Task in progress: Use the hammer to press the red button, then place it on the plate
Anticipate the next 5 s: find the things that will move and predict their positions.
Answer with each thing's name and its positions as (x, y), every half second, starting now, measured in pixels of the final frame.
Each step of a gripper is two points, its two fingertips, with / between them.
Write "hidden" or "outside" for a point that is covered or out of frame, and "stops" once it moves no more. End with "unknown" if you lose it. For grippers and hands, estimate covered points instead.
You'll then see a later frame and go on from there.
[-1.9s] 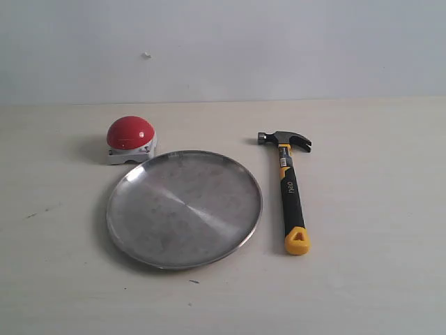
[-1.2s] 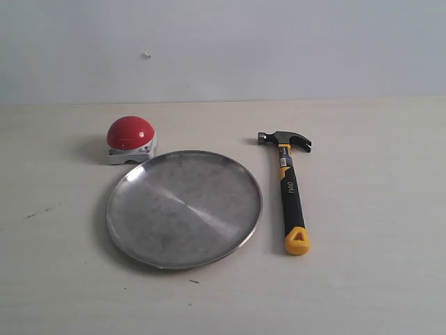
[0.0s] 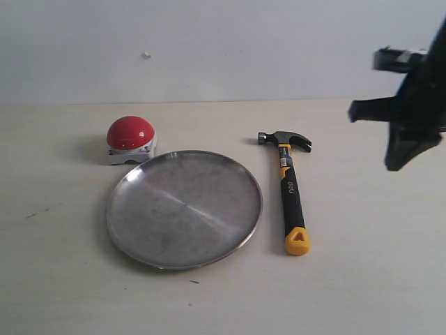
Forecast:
black and yellow claw hammer: (289, 187) (289, 187) (289, 187) (289, 187) (289, 187) (291, 167) (293, 148) (298, 135) (303, 108) (304, 77) (303, 81)
robot's right gripper: (396, 165)/(396, 165) (277, 153)/(281, 153) (275, 154)/(305, 150) (269, 159)/(298, 155) (270, 166)/(297, 163) (276, 165)/(292, 163) (268, 134)/(284, 134) (282, 71)/(300, 70) (286, 63)/(304, 63) (298, 13)/(318, 17) (296, 16)/(316, 19)

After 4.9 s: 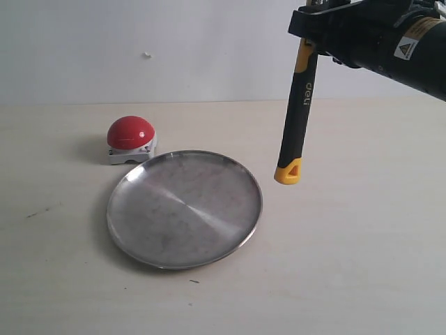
black and yellow claw hammer: (303, 80) (302, 84) (301, 84) (301, 84) (301, 84) (301, 84) (300, 83) (300, 82) (299, 81) (289, 77) (277, 72)
robot's left gripper: outside outside outside outside (72, 84)/(72, 84) (233, 133)/(244, 139) (257, 117)/(303, 139) (288, 124)/(339, 146) (294, 128)/(332, 143) (313, 126)/(326, 130) (303, 130)/(313, 135)
robot's right gripper: (297, 15)/(316, 19) (290, 20)/(310, 21) (288, 21)/(308, 21) (288, 20)/(308, 21) (288, 20)/(308, 21) (288, 19)/(308, 20) (288, 19)/(307, 19) (288, 18)/(307, 19) (288, 17)/(307, 18) (287, 11)/(307, 11) outside

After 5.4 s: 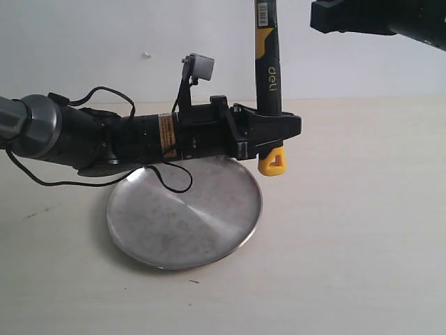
black and yellow claw hammer: (268, 68) (253, 79) (244, 81) (233, 80) (236, 75) (240, 70) (243, 64) (255, 68) (263, 69) (264, 70) (256, 74)
robot's left gripper: (295, 119)/(303, 123) (279, 131)/(285, 136) (268, 134)/(273, 139) (254, 130)/(258, 135) (255, 132)/(260, 136) (257, 127)/(262, 131) (269, 115)/(274, 119) (284, 122)/(290, 126) (294, 125)/(300, 129) (292, 119)/(299, 122) (289, 105)/(314, 118)
robot's right gripper: outside (352, 22)/(391, 7) (321, 80)/(349, 64) (297, 65)/(315, 56) (292, 68)/(301, 62) (255, 83)/(264, 70) (248, 76)/(261, 67) (229, 82)/(241, 72) (229, 81)/(240, 73) (229, 77)/(234, 74) (233, 89)/(238, 86)

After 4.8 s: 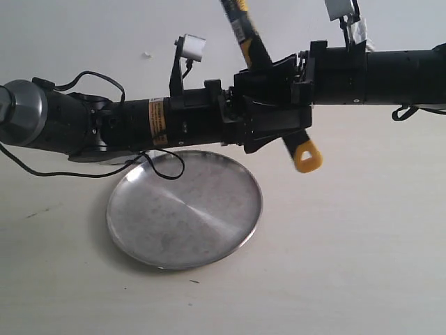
black and yellow claw hammer: (263, 71) (244, 77) (282, 61) (295, 49) (296, 50) (290, 61) (260, 79) (214, 98) (168, 118) (146, 91) (148, 75)
robot's left gripper: (288, 103)/(311, 115) (289, 107)/(314, 119) (295, 173)/(295, 174) (182, 118)/(183, 119) (42, 107)/(42, 107) outside outside stops
robot's right gripper: (232, 84)/(237, 81) (234, 88)/(239, 85) (277, 64)/(284, 62) (283, 53)/(289, 51) (283, 53)/(289, 52) (281, 67)/(287, 65) (234, 98)/(242, 94) (166, 84)/(180, 80) (140, 117)/(154, 114) (132, 95)/(146, 92) (134, 75)/(149, 71)

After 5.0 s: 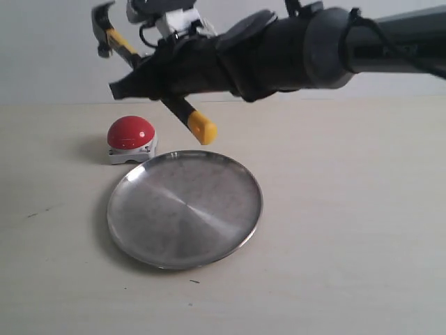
black and yellow claw hammer: (148, 75) (165, 109) (205, 63) (230, 108) (218, 163) (190, 184) (186, 194) (167, 192) (170, 197) (175, 215) (175, 215)
robot's right gripper: (134, 75)/(149, 71) (151, 114)/(165, 109) (159, 10)/(177, 9) (220, 112)/(237, 114) (199, 133)/(216, 138) (180, 167)/(191, 176) (174, 179)/(184, 188) (156, 180)/(169, 188) (168, 183)/(182, 190) (175, 172)/(195, 179) (205, 121)/(205, 121)

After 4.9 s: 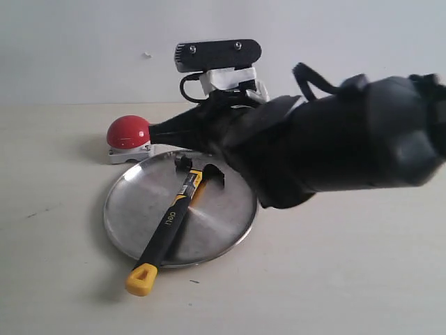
robot's right gripper: (204, 119)/(205, 119) (252, 138)/(253, 137) (298, 110)/(298, 110) (331, 109)/(331, 109) outside outside outside outside outside stops

